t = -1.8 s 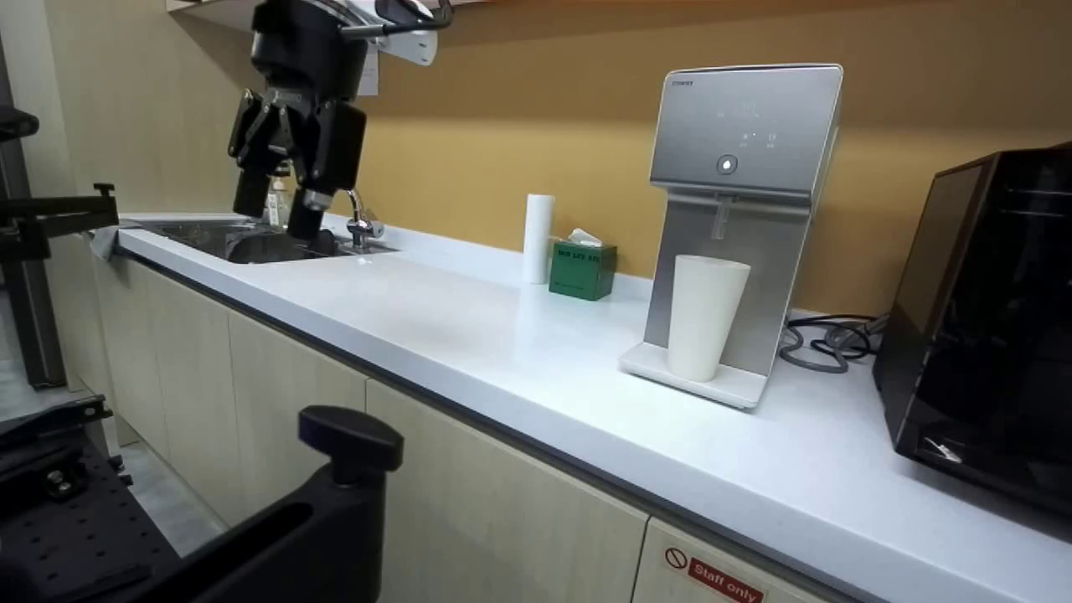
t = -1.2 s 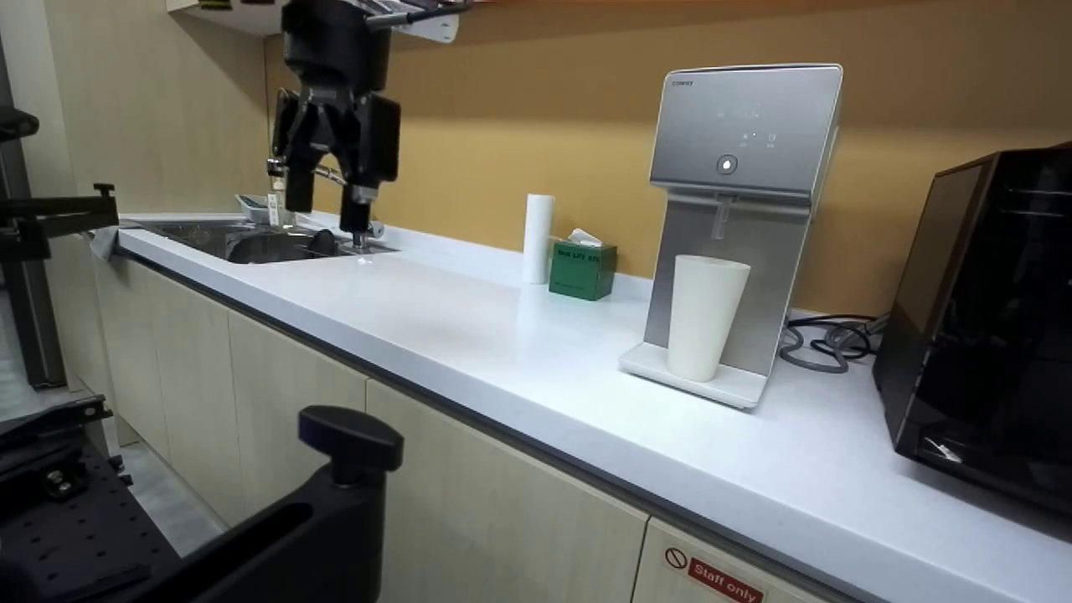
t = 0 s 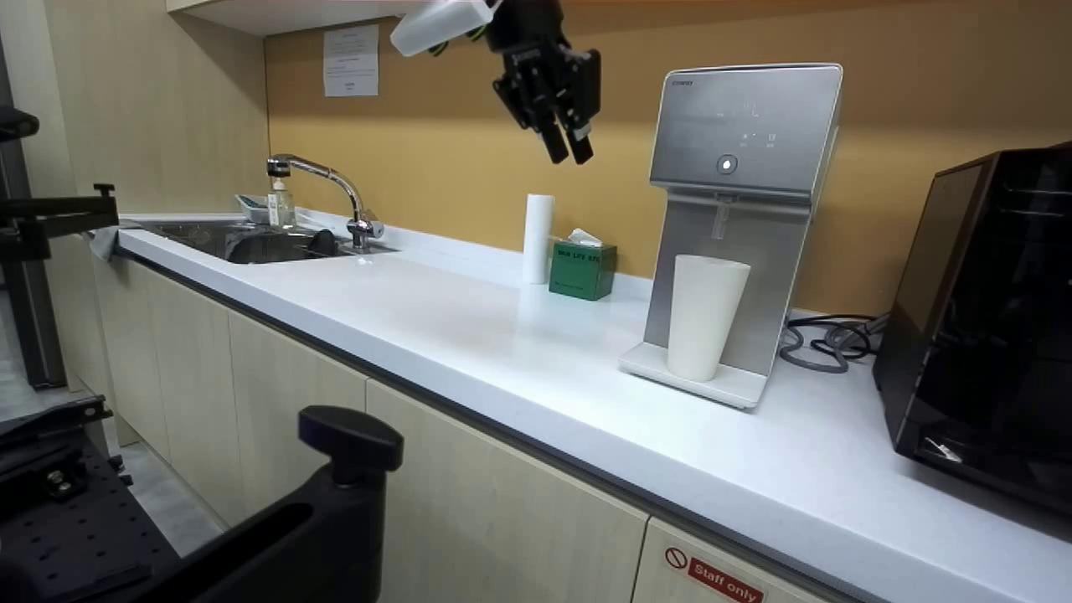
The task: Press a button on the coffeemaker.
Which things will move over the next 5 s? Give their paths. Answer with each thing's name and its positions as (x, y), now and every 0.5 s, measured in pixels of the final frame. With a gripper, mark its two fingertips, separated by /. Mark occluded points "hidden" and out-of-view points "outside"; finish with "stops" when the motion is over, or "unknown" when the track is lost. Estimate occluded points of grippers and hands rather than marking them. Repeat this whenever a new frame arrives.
gripper: (588, 159)/(564, 160) (591, 160)/(588, 161) (647, 134)/(646, 134) (692, 130)/(692, 130) (699, 137)/(699, 137) (708, 145)/(707, 145) (701, 163)/(701, 163) (706, 166)/(705, 166) (721, 162)/(720, 162) (730, 173)/(729, 173) (735, 176)/(734, 176)

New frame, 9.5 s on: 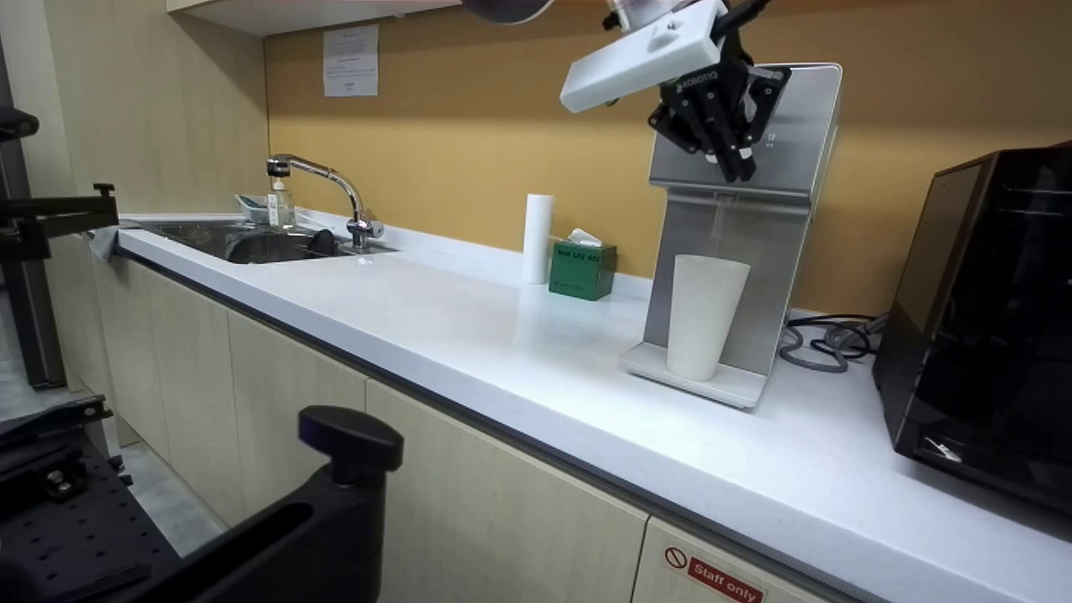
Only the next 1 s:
gripper: (751, 175)/(740, 177) (743, 147)/(685, 158) (707, 116)/(628, 131)

